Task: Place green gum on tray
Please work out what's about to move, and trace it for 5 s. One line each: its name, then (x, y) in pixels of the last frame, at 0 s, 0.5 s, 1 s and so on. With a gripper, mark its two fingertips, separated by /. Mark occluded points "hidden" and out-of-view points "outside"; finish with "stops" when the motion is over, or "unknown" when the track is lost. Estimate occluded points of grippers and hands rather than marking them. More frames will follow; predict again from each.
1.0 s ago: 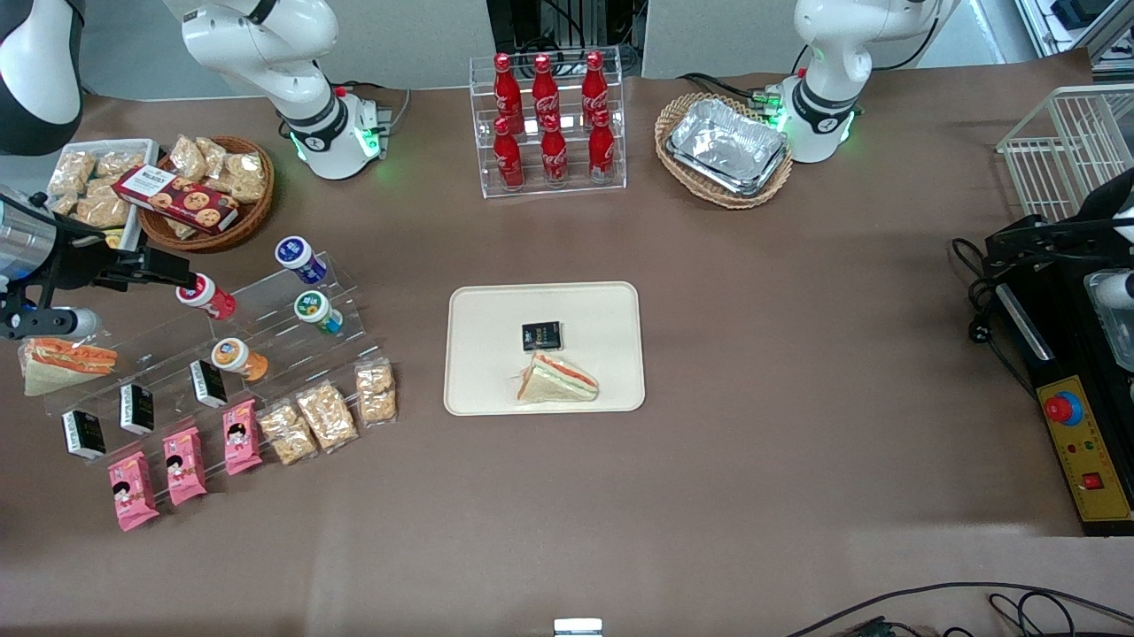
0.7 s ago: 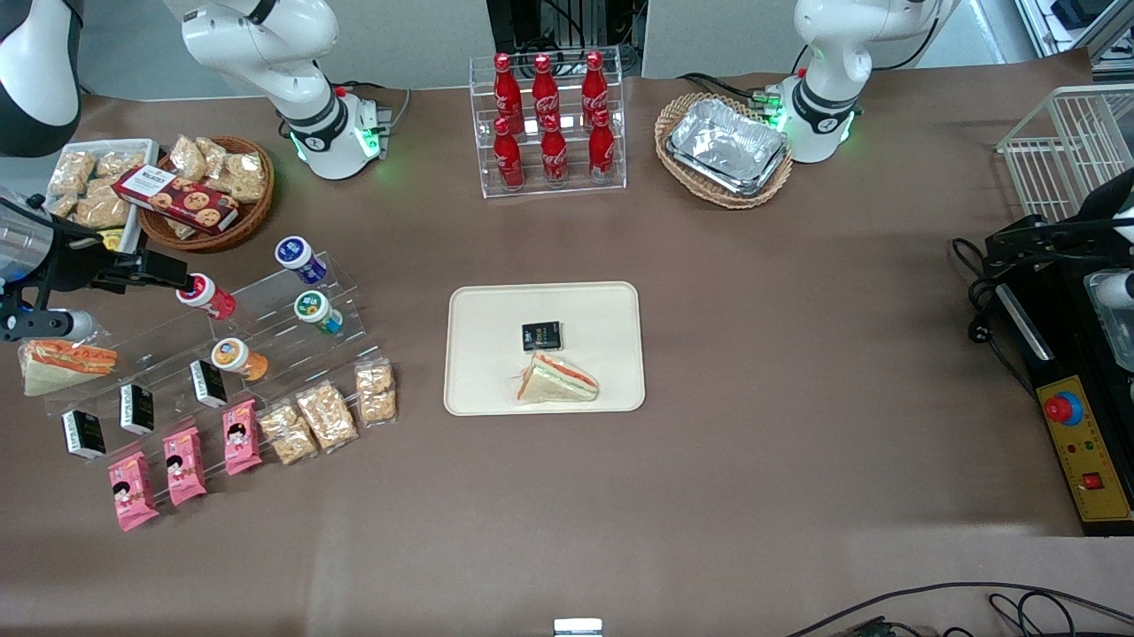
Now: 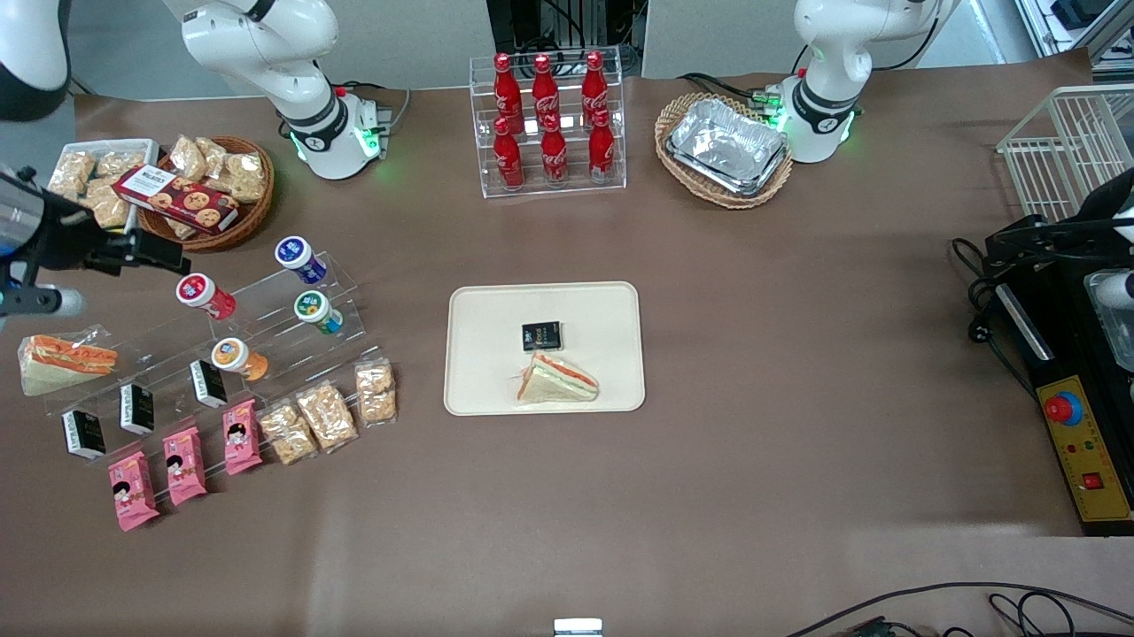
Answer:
gripper: (125, 270)/(187, 269) (167, 227)/(228, 226) (242, 252)/(297, 253) (268, 275)/(319, 275) (283, 298)/(332, 294) (289, 307)/(338, 303) (291, 312)/(339, 308) (289, 314)/(337, 309) (285, 316)/(333, 310) (290, 315)/(332, 310) (298, 314)/(328, 310)

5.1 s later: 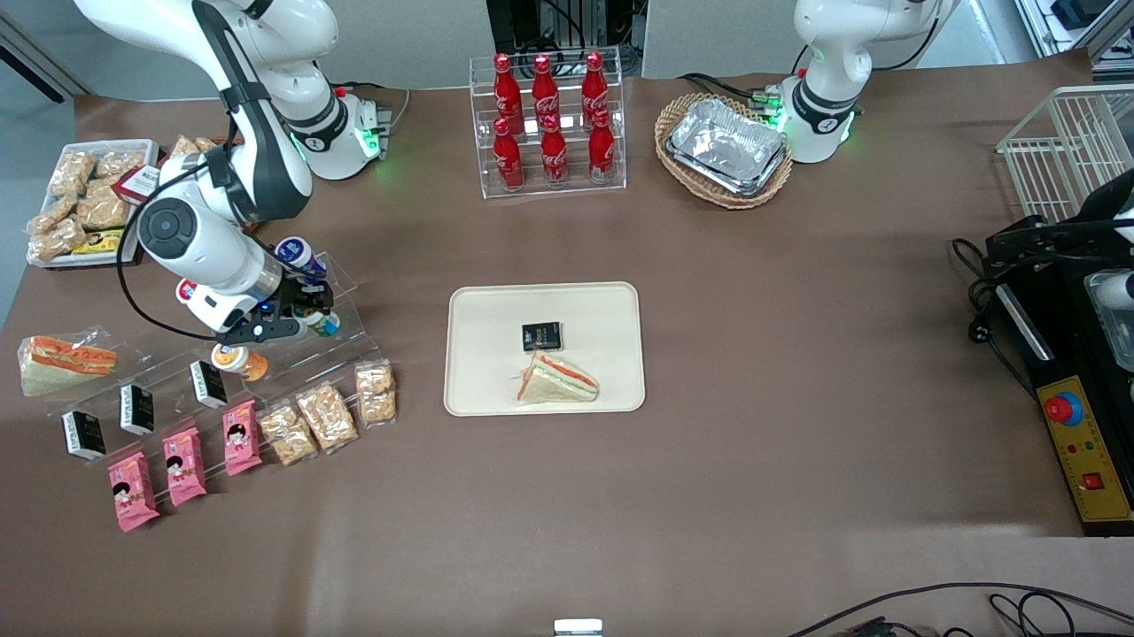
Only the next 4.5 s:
green gum bottle: (315, 315) (270, 307) (286, 286) (383, 279) (462, 308) (474, 319) stops
gripper: (297, 316)/(327, 311) (241, 309)/(275, 302) (225, 273)/(261, 265) (369, 268)/(405, 266) (444, 301)/(476, 300) (462, 314)/(491, 314) (468, 322)/(496, 323) (435, 331)/(482, 335) (293, 311)/(345, 312) (170, 285)/(227, 282)

